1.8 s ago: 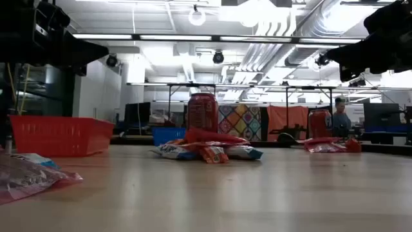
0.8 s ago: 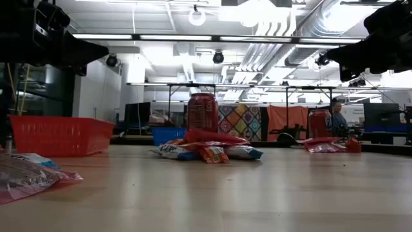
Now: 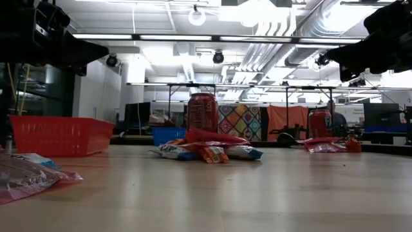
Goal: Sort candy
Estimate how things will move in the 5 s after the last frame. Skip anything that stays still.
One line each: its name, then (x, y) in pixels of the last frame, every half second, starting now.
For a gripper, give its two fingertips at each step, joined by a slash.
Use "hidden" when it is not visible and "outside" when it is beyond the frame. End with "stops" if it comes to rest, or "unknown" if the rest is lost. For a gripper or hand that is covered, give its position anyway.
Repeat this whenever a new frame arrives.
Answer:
robot's right gripper: (328, 56)/(328, 56) (328, 56)/(328, 56) (328, 56)/(328, 56) (328, 56)/(328, 56) (328, 56)/(328, 56) (328, 56)/(328, 56) (328, 56)/(328, 56) (336, 6)/(336, 6) (296, 33)/(296, 33) (337, 103)/(349, 102) (343, 137)/(362, 135)

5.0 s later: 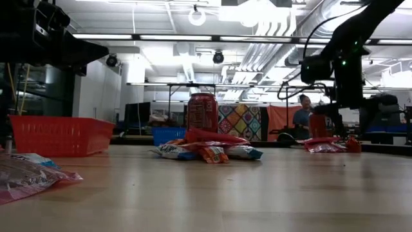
orange wrapped candy: (353, 146) (353, 146) (357, 133) (290, 86) (225, 66) (183, 95) hidden hidden hidden hidden hidden
robot's right gripper: (343, 137)/(362, 135) (353, 151)/(369, 147) (362, 133)/(364, 133) (288, 75)/(288, 75) (224, 70)/(224, 70) (183, 98)/(183, 99) (177, 97)/(188, 103) (243, 105)/(254, 105) (313, 126)/(328, 124) (324, 141)/(326, 136) (324, 135)/(324, 135)

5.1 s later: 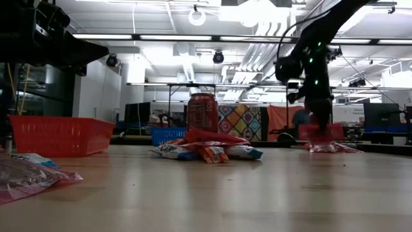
small red plastic bag: (321, 132) (247, 86) (243, 43) hidden hidden hidden hidden hidden hidden hidden hidden
robot's left gripper: (108, 53)/(108, 53) (108, 53)/(108, 53) (108, 53)/(108, 53) (108, 53)/(108, 53) (108, 53)/(108, 53) (108, 53)/(108, 53) (108, 53)/(108, 53) (108, 53)/(108, 53) (108, 52)/(108, 52) (111, 24)/(110, 21) (152, 73)/(155, 48)
robot's right gripper: (324, 129)/(324, 128) (248, 86)/(248, 86) (251, 44)/(251, 44) outside outside outside outside (278, 31)/(280, 41) (243, 37)/(252, 51) (258, 22)/(267, 36) (290, 41)/(298, 49)

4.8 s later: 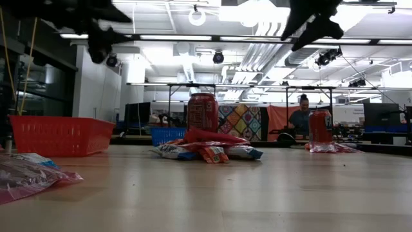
red plastic bag: (214, 137) (214, 137) (214, 113) (214, 74) (214, 35) hidden hidden hidden (276, 5) hidden hidden
robot's left gripper: (135, 44)/(133, 28) (185, 100)/(199, 72) (195, 135)/(214, 115) (196, 132)/(205, 123) (212, 15)/(212, 15) outside outside outside outside (151, 25)/(149, 12) (164, 29)/(163, 10)
robot's right gripper: (283, 41)/(293, 50) (294, 38)/(300, 46) (295, 37)/(302, 46) (293, 35)/(300, 44) outside/(283, 9) outside outside outside outside outside outside

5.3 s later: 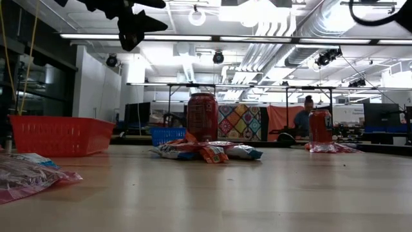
translucent pink plastic bag: (209, 144) (209, 144) (209, 144) (209, 142) (210, 139) (235, 121) (358, 45) hidden hidden hidden hidden
robot's left gripper: (165, 28)/(163, 9) (166, 7)/outside (160, 8)/outside outside outside outside outside outside outside stops
robot's right gripper: outside outside (255, 39)/(246, 52) (208, 137)/(193, 129) (210, 147)/(202, 143) (205, 104)/(205, 104) (322, 14)/(322, 14) outside outside outside (304, 117)/(323, 117)

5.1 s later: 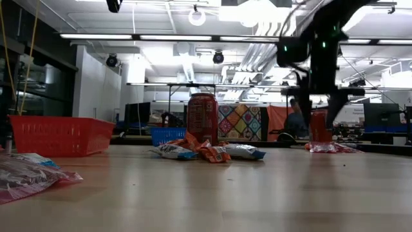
translucent pink plastic bag: (325, 148) (325, 148) (312, 125) (333, 84) (407, 13) hidden hidden hidden hidden hidden hidden
robot's left gripper: outside outside outside outside outside outside outside (155, 2)/outside (24, 70)/outside outside/(19, 89) outside
robot's right gripper: (309, 127)/(328, 127) (312, 147)/(331, 150) (320, 150)/(322, 150) (293, 71)/(294, 71) outside outside outside outside/(393, 9) outside/(359, 9) outside/(338, 8) outside/(341, 7)

